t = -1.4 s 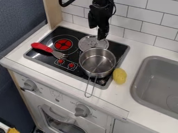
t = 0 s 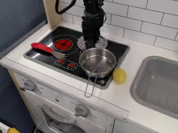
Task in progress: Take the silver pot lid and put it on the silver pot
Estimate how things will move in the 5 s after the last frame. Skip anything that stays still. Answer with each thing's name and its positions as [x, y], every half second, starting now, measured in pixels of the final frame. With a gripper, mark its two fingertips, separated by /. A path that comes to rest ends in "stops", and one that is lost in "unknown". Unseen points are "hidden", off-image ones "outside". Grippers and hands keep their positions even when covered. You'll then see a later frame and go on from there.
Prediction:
silver pot lid: [92, 44] [92, 40] [92, 36] [93, 34] [96, 41] [98, 47] [95, 52] [95, 56] [100, 58] [101, 60] [101, 61]
black robot gripper: [88, 42]/[90, 47] [88, 39]/[90, 43] [88, 35]/[90, 39] [89, 33]/[90, 37] [91, 39]/[93, 44] [94, 46]/[95, 51] [90, 52]/[92, 56] [90, 56]/[92, 60] [95, 57]/[96, 62] [95, 57]/[98, 63] [93, 51]/[100, 63]

